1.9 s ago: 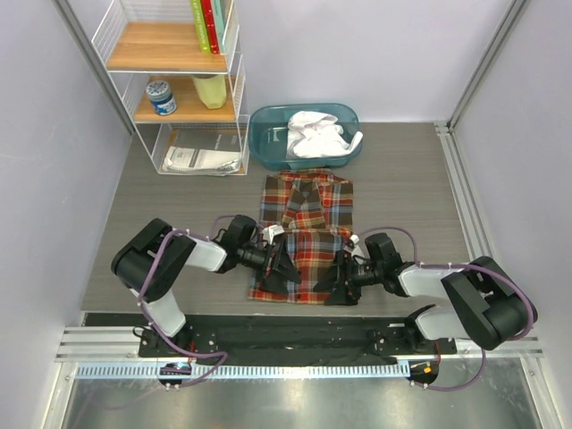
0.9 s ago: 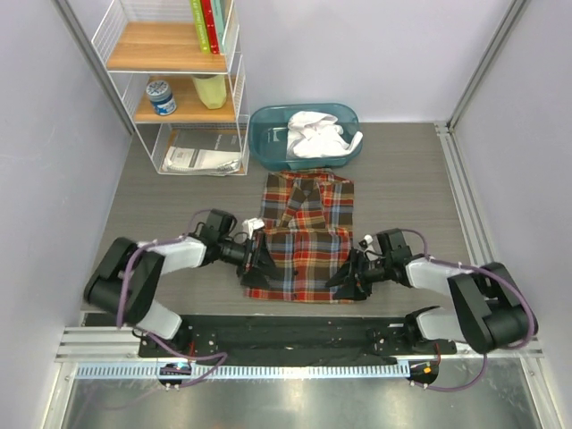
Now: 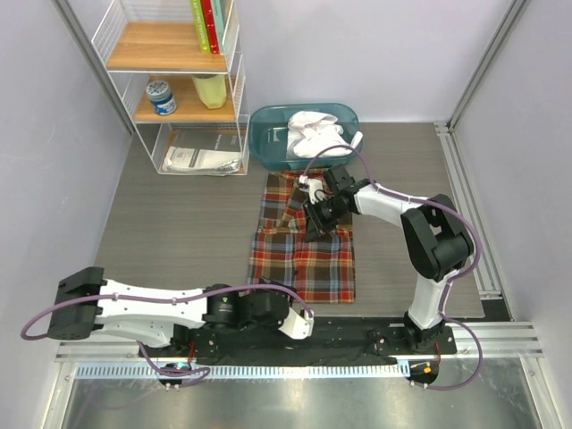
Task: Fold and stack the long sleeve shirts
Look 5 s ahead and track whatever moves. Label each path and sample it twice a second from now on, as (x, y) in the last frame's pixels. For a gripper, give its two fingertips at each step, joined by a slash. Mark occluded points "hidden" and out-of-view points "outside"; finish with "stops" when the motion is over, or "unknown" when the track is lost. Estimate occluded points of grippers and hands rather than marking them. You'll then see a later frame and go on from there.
red plaid shirt: (304, 237) (304, 237) (304, 241) (304, 255) (305, 269) (303, 270) (299, 259) (298, 256) (298, 267) (298, 282) (298, 282)
robot's left gripper: (277, 283)/(273, 307) (285, 288)/(281, 302) (288, 304)/(288, 304) (289, 331)/(288, 331) (289, 266)/(289, 267) (288, 242)/(288, 243) (285, 228)/(285, 229) (276, 209)/(279, 226) (275, 244)/(277, 255) (267, 287)/(265, 298) (291, 243)/(289, 264)
robot's right gripper: (306, 240)/(309, 239) (310, 243)/(312, 242) (307, 255)/(309, 253) (298, 221)/(303, 215) (302, 226)/(304, 223) (303, 228)/(304, 226) (303, 229)/(304, 228) (317, 194)/(323, 188) (314, 233)/(316, 232) (313, 263)/(315, 261) (305, 214)/(307, 213)

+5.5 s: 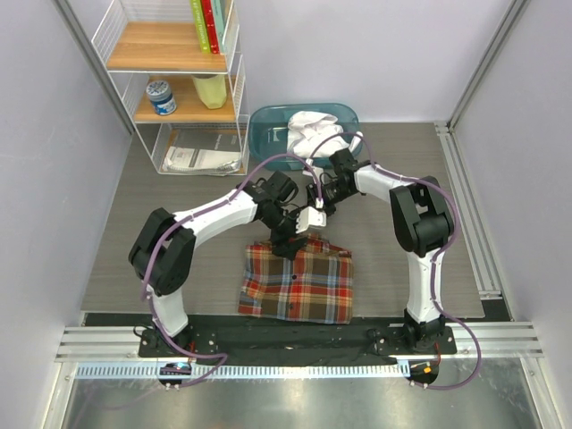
red plaid shirt: (298, 282) (298, 282) (298, 282) (298, 280) (298, 272) stops
robot's left gripper: (296, 239)/(295, 259) (296, 239)/(294, 258) (294, 247)/(293, 258) (295, 249)/(295, 250) (296, 236)/(296, 236) (294, 224)/(293, 235) (261, 216)/(265, 234) (260, 233)/(263, 242) (260, 234)/(263, 243) (261, 234)/(264, 243) (262, 238)/(262, 240)
robot's right gripper: (302, 226)/(303, 226) (300, 237)/(301, 237) (300, 240)/(301, 239) (302, 246)/(303, 246) (303, 248)/(304, 248) (305, 235)/(309, 235) (334, 224)/(342, 214) (339, 245)/(342, 242) (351, 244)/(359, 241) (340, 249)/(346, 252) (348, 249)/(348, 249)

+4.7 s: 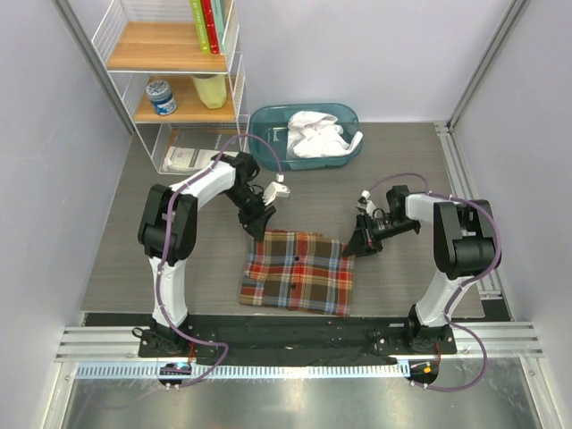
red plaid shirt: (298, 272) (301, 269) (304, 266) (304, 266) (301, 249) (301, 249) (304, 242) (311, 231) (312, 238) (315, 249) (315, 263)
robot's left gripper: (261, 235)/(263, 241) (262, 240)/(262, 241) (249, 214)/(261, 226) (270, 232)/(286, 235) (261, 216)/(275, 210) (284, 272)/(297, 268) (275, 271)/(289, 265) (232, 213)/(257, 219) (201, 216)/(223, 209) (244, 239)/(260, 232) (227, 225)/(241, 215)
robot's right gripper: (343, 255)/(345, 256) (347, 249)/(349, 250) (348, 227)/(364, 227) (319, 241)/(330, 241) (319, 219)/(330, 223) (310, 258)/(318, 263) (324, 243)/(333, 248) (300, 218)/(310, 210) (293, 266)/(298, 253) (318, 253)/(323, 238) (286, 244)/(292, 235)

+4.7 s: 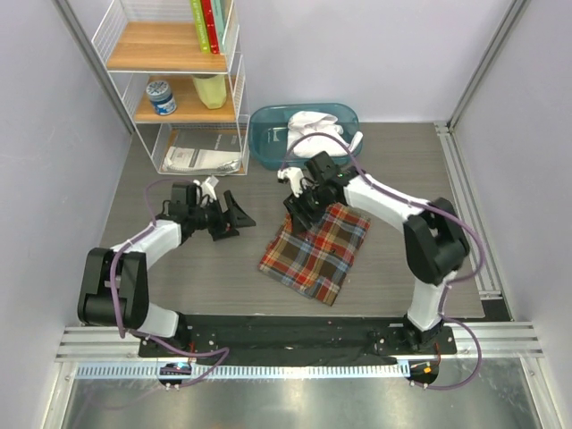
red plaid shirt: (315, 249) (316, 273) (316, 280) (311, 260) (308, 252) (308, 252) (298, 250) (233, 236) (194, 232) (229, 234) (264, 237)
robot's left gripper: (239, 232)/(254, 222) (231, 246)/(244, 233) (250, 272)/(264, 259) (252, 256)/(267, 245) (264, 245)/(276, 237) (275, 243)/(283, 236) (279, 241)/(280, 241) (211, 228)/(212, 229) (177, 208)/(179, 208) (259, 233)/(260, 234) (271, 223)/(295, 237)
robot's right gripper: (294, 232)/(302, 223) (284, 278)/(285, 266) (294, 271)/(297, 257) (288, 244)/(298, 236) (288, 242)/(298, 234) (288, 243)/(298, 234) (288, 243)/(299, 233) (309, 221)/(328, 210) (320, 235)/(339, 224) (326, 237)/(345, 230) (330, 230)/(349, 231)

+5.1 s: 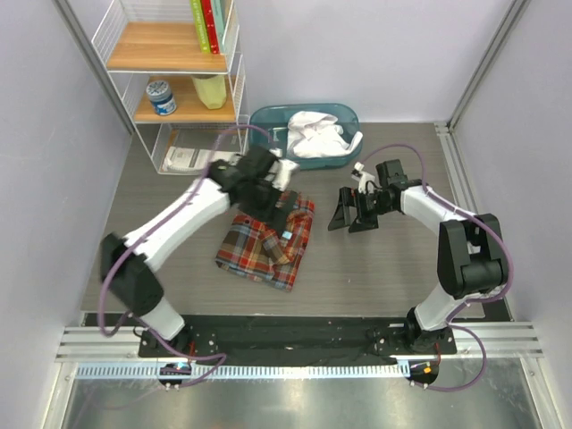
red plaid shirt: (267, 238) (267, 238) (295, 253) (308, 261) (288, 266) (282, 267) stops
robot's left gripper: (262, 217)/(285, 230) (248, 237)/(250, 247) (273, 270)/(274, 275) (281, 214)/(294, 219) (239, 233)/(250, 228) (234, 215)/(243, 214) (234, 235)/(240, 240) (239, 240)/(244, 247) (240, 238)/(246, 246) (243, 235)/(248, 244) (244, 244)/(244, 245)
robot's right gripper: (329, 229)/(348, 231) (326, 230)/(339, 236) (349, 220)/(363, 226) (327, 214)/(341, 216) (282, 231)/(285, 228) (315, 203)/(324, 195) (324, 246)/(332, 242) (324, 254)/(332, 251) (328, 258)/(332, 256) (330, 257)/(330, 256) (331, 254)/(331, 254)

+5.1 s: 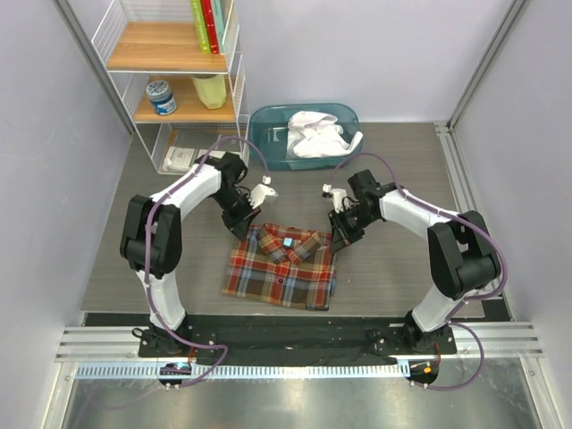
red plaid shirt: (282, 266) (291, 255) (343, 229) (352, 225) (375, 214) (401, 200) (405, 184) (408, 168) (410, 158) (410, 150) (410, 141)
robot's left gripper: (245, 239)/(245, 240) (250, 235)/(251, 235) (288, 227)/(291, 230) (253, 185)/(275, 197) (235, 197)/(258, 214) (230, 194)/(253, 212) (225, 193)/(249, 212) (223, 195)/(247, 213) (220, 189)/(245, 209) (220, 191)/(244, 211) (221, 195)/(245, 213)
robot's right gripper: (333, 251)/(333, 251) (342, 240)/(342, 240) (381, 209)/(391, 205) (366, 196)/(388, 189) (329, 236)/(353, 227) (396, 205)/(420, 202) (395, 172)/(416, 169) (394, 164)/(419, 161) (392, 198)/(417, 197) (389, 177)/(414, 178) (385, 174)/(411, 175)

